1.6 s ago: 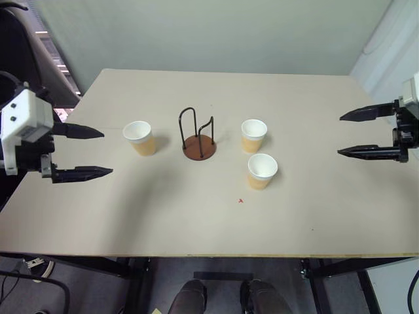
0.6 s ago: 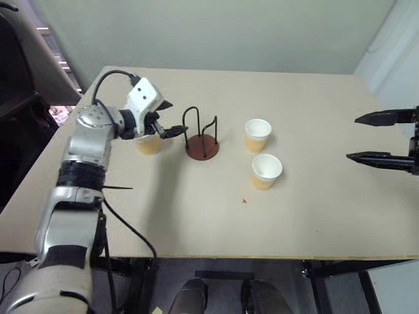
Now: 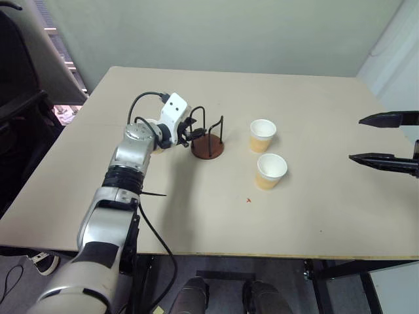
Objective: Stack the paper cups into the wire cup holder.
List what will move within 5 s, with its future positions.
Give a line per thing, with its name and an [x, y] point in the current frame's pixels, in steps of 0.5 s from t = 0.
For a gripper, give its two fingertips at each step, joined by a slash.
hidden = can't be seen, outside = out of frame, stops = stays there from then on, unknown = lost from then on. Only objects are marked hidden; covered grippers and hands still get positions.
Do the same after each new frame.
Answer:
wire cup holder with wooden base: [207, 137] [228, 161] [248, 185] [260, 197] [262, 190] [261, 192] [257, 191] stops
white and tan paper cup: [271, 171] [271, 171] [271, 171] [272, 169] [275, 164] [272, 164] [269, 164] [272, 160] [293, 136] [302, 128] [271, 170]
white and tan paper cup: [153, 136] [151, 137] [149, 137] [149, 137] [151, 137] [147, 138] [143, 138] stops
left gripper: [196, 120]/[206, 130] [219, 143]/[225, 150] [241, 165]/[243, 170] [254, 177]/[255, 180] [255, 172]/[255, 180] [238, 173]/[238, 188] [203, 163]/[203, 177] [186, 154]/[188, 170] [200, 158]/[200, 174] [207, 159]/[206, 176] [206, 162]/[205, 178]
right gripper: [358, 122]/[348, 156] [360, 124]/[349, 158] [362, 126]/[350, 160] [364, 128]/[351, 163] [363, 129]/[349, 164] [344, 134]/[333, 168] [305, 145]/[303, 175] [285, 155]/[286, 174] [300, 145]/[297, 151] [314, 137]/[308, 145] [291, 156]/[291, 176]

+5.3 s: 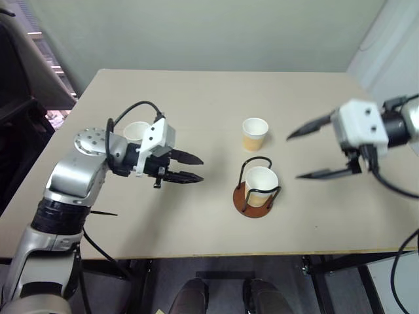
white and tan paper cup: [255, 134] [253, 133] [252, 133] [258, 127] [274, 146] [270, 162] [260, 173] [256, 181] [259, 182] [262, 183] [263, 183]
white and tan paper cup: [140, 138] [137, 137] [137, 137] [137, 137] [134, 138] [134, 139] [135, 138] [138, 137] [139, 135] [171, 118] [263, 119]
left gripper: [204, 163]/[204, 179] [199, 166]/[201, 182] [193, 168]/[196, 185] [192, 164]/[195, 180] [201, 167]/[202, 183] [192, 159]/[193, 175] [172, 143]/[175, 159] [151, 131]/[155, 146] [145, 133]/[148, 141] [172, 120]/[178, 128] [255, 121]/[259, 135]
right gripper: [286, 139]/[295, 177] [267, 125]/[271, 154] [257, 131]/[257, 151] [260, 131]/[258, 139] [286, 150]/[280, 161] [289, 147]/[286, 168] [286, 131]/[290, 166] [290, 113]/[292, 151] [298, 107]/[291, 140] [302, 123]/[294, 158] [321, 132]/[312, 170]

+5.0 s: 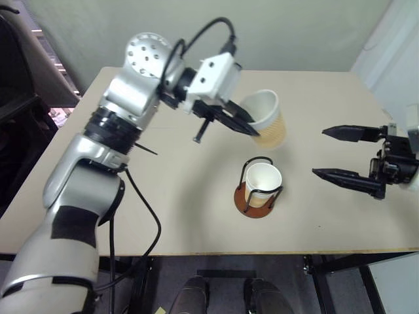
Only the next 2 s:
white and tan paper cup: [263, 119] [270, 155] [270, 175] [268, 178] [263, 179]
left gripper: [255, 121]/[259, 135] [263, 159]/[263, 169] [265, 168]/[248, 181] [194, 165]/[185, 188] [137, 168]/[135, 197]
right gripper: [321, 132]/[312, 170] [335, 145]/[319, 186] [338, 145]/[320, 185] [362, 145]/[350, 181] [369, 147]/[365, 180]

